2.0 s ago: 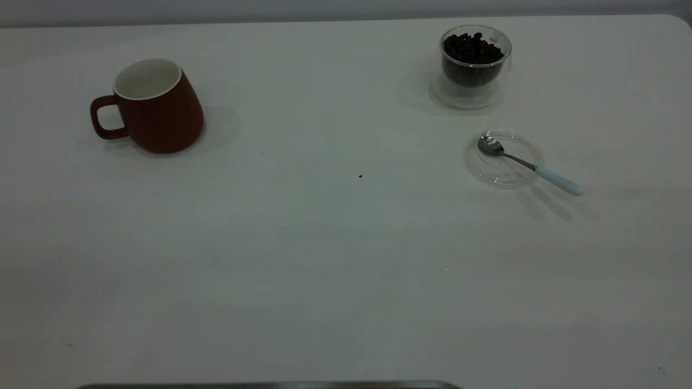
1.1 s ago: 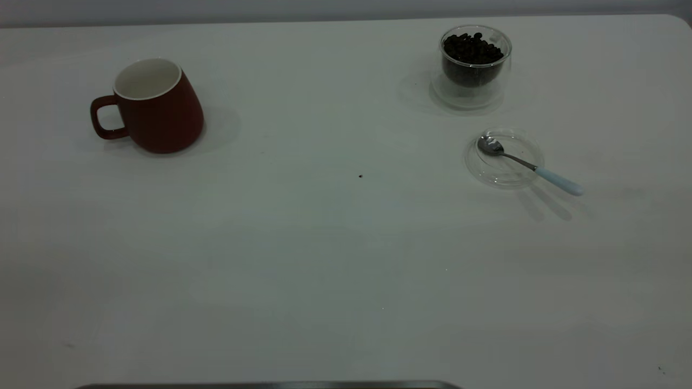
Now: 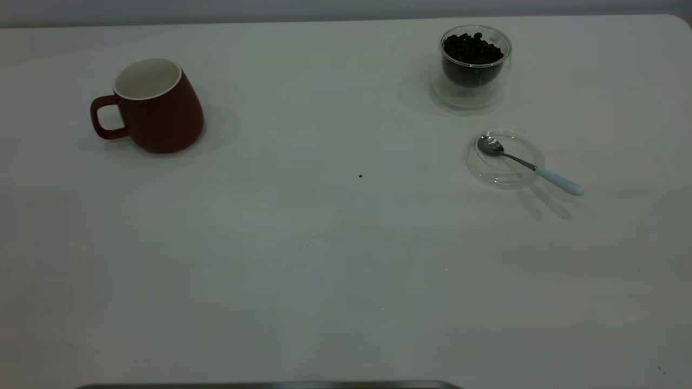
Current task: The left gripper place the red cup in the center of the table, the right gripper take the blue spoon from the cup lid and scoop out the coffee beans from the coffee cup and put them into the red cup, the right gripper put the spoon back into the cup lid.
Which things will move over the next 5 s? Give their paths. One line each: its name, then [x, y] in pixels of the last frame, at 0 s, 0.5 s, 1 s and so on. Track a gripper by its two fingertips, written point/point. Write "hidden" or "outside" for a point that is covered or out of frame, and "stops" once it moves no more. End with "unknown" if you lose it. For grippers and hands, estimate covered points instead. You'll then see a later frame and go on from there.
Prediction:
red cup: [150, 106] [150, 106] [150, 106] [150, 106] [159, 105] [181, 104] [227, 105] [285, 106] [306, 107] stops
robot's left gripper: outside outside outside/[47, 20] [67, 101]/[75, 138] [104, 98]/[110, 136] [145, 105]/[149, 142] [229, 101]/[231, 140] [296, 98]/[301, 139] outside/[251, 16] outside outside

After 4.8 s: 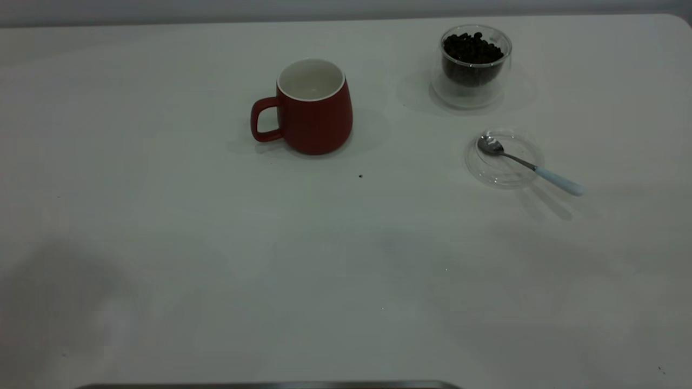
robot's right gripper: outside outside outside outside outside outside outside outside [626, 19]/[663, 64] [575, 128]/[599, 171] [579, 164]/[599, 206]

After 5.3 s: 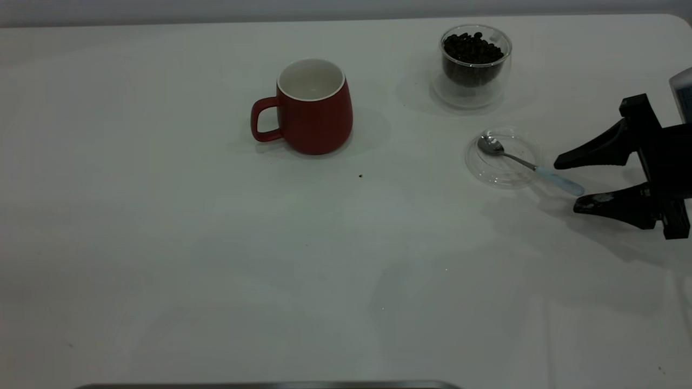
blue-handled spoon: [530, 165] [530, 165] [529, 165] [527, 161] [531, 156] [541, 133] [548, 64] [539, 33] [522, 37] [516, 55] [505, 57]
robot's right gripper: [569, 162]/[587, 204] [564, 166]/[580, 207] [559, 161]/[573, 202] [556, 174]/[563, 193] [559, 171]/[562, 180] [575, 165]/[578, 173] [586, 76]/[589, 85] [567, 46]/[572, 53] [547, 46]/[553, 50] [538, 64]/[545, 67] [529, 75]/[536, 79]

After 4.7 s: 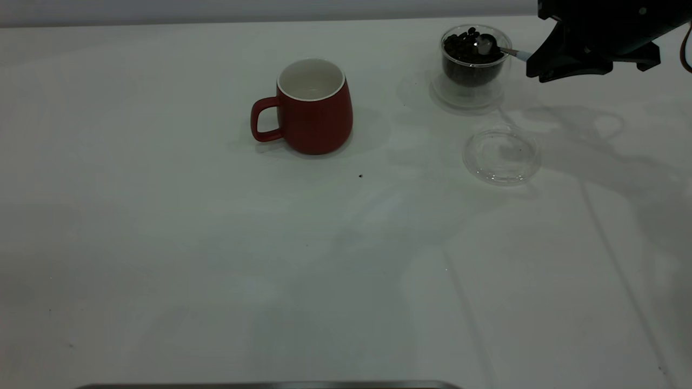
blue-handled spoon: [515, 53] [499, 60] [504, 51] [512, 49] [517, 51] [507, 53] [490, 57] [488, 53] [495, 50] [506, 36] [489, 27]
small portion of coffee beans: [471, 49] [471, 49] [471, 49] [471, 49] [471, 49] [469, 47] [464, 45] [462, 43] [465, 40] [472, 24] [454, 14]
robot's right gripper: [537, 62]/[544, 65] [522, 75]/[528, 79] [520, 61]/[526, 67] [533, 54]/[538, 60] [538, 62]/[543, 69] [529, 53]/[534, 60] [507, 62]/[511, 69] [503, 61]/[507, 69] [518, 57]/[521, 66] [530, 43]/[532, 52] [532, 33]/[533, 43]

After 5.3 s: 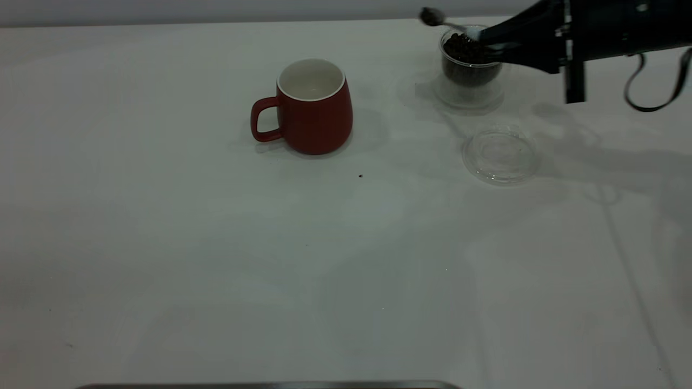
blue-handled spoon: [464, 29] [379, 49] [356, 67] [364, 83] [367, 85] [379, 69] [425, 54] [526, 103] [550, 144] [539, 158] [532, 158]
small portion of coffee beans: [429, 15] [343, 33] [318, 51] [324, 68] [325, 70] hidden hidden hidden hidden hidden hidden
robot's right gripper: [493, 41]/[494, 50] [405, 60]/[408, 70] [375, 75]/[379, 84] [392, 103]/[396, 109] [397, 108]/[401, 111] [393, 91]/[397, 96] [461, 63]/[464, 73] [554, 121]/[556, 131] [578, 155]/[580, 165] [559, 177]/[560, 187] [552, 172]/[553, 181]

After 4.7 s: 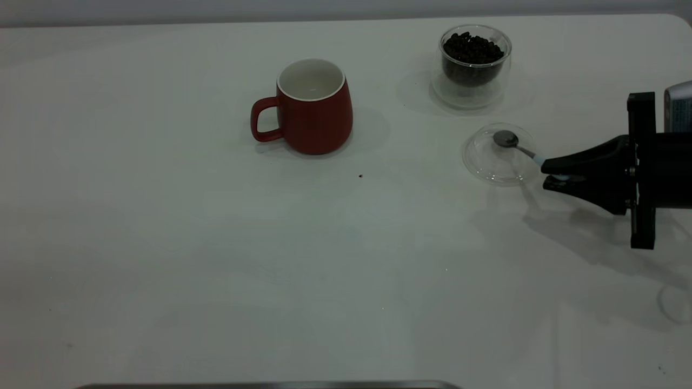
blue-handled spoon: [534, 157] [531, 159] [528, 158] [525, 157] stops
robot's right gripper: [556, 174]/[557, 183] [551, 176]/[552, 185] [547, 167]/[548, 176] [546, 160]/[548, 183] [551, 166]/[558, 204] [645, 118]/[667, 156] outside outside outside outside outside

